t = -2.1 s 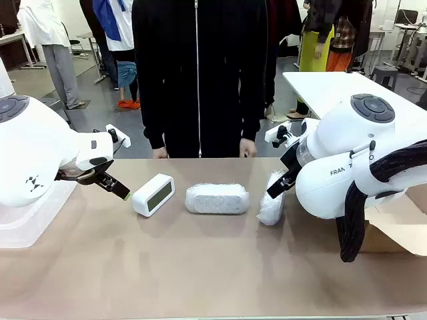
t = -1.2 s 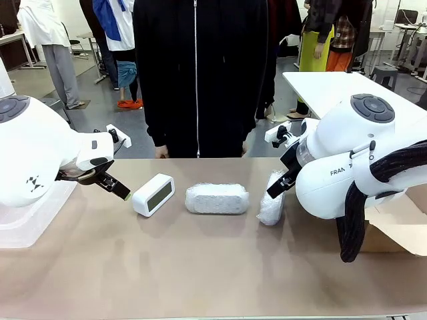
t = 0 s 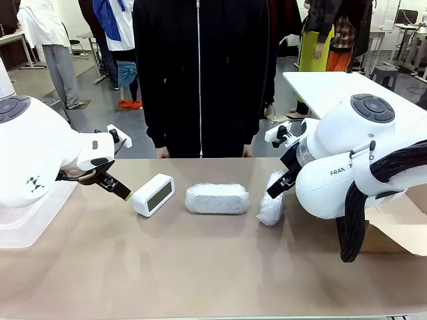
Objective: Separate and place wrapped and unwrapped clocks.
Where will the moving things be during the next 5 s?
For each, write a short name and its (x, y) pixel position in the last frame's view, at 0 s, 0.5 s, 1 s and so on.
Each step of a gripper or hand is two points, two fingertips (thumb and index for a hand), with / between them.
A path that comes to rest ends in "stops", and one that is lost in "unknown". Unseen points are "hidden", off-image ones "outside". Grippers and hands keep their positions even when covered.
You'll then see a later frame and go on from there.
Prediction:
hand on the left: (168, 159)/(163, 165) (168, 159)/(163, 165) (168, 159)/(163, 165) (168, 158)/(164, 164) (169, 158)/(164, 164) (168, 156)/(162, 160) (171, 146)/(159, 157) (178, 134)/(159, 156) (180, 131)/(164, 154) (177, 127)/(162, 150) (173, 124)/(159, 148)
hand on the right: (244, 158)/(247, 163) (244, 158)/(247, 163) (244, 158)/(247, 163) (244, 158)/(247, 163) (244, 159)/(247, 163) (245, 158)/(248, 163) (247, 157)/(249, 162) (250, 156)/(252, 160) (253, 154)/(254, 158) (252, 156)/(255, 160) (246, 158)/(250, 163)
robot's left gripper: (130, 197)/(109, 183) (129, 173)/(108, 158) (92, 147)/(79, 129) (76, 143)/(66, 124) (80, 145)/(72, 127) (81, 143)/(72, 124) (83, 138)/(74, 118) (85, 134)/(76, 114) stops
robot's right gripper: (295, 180)/(273, 195) (293, 158)/(271, 173) (315, 119)/(296, 138) (315, 127)/(304, 146) (317, 125)/(307, 144) (318, 125)/(309, 144) (319, 118)/(309, 139) stops

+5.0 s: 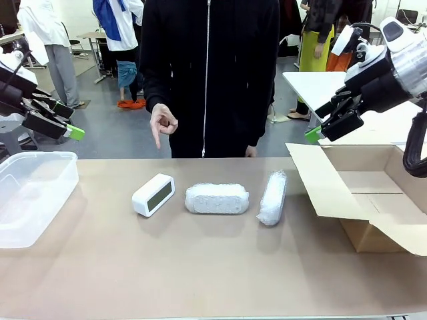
white digital clock: (153, 195) (153, 195) (153, 195) (153, 195) (153, 195) (153, 195) (153, 195) (154, 195) (152, 190) (148, 177) (124, 146)
hand on the left: (173, 124)/(159, 148) (172, 127)/(159, 151) (171, 128)/(157, 153) (170, 128)/(157, 152) (171, 128)/(159, 151) (171, 128)/(158, 152) (171, 128)/(158, 152) (170, 128)/(157, 152) (169, 132)/(157, 152) (166, 141)/(157, 149) (167, 157)/(162, 160)
robot's left gripper: (85, 135)/(76, 115) (113, 153)/(101, 137) (143, 174)/(124, 165) (160, 189)/(139, 180) (162, 190)/(141, 183) (167, 195)/(145, 186) (167, 197)/(146, 188) (163, 194)/(152, 190) (164, 195)/(152, 189) (162, 181)/(150, 176) (135, 141)/(120, 135)

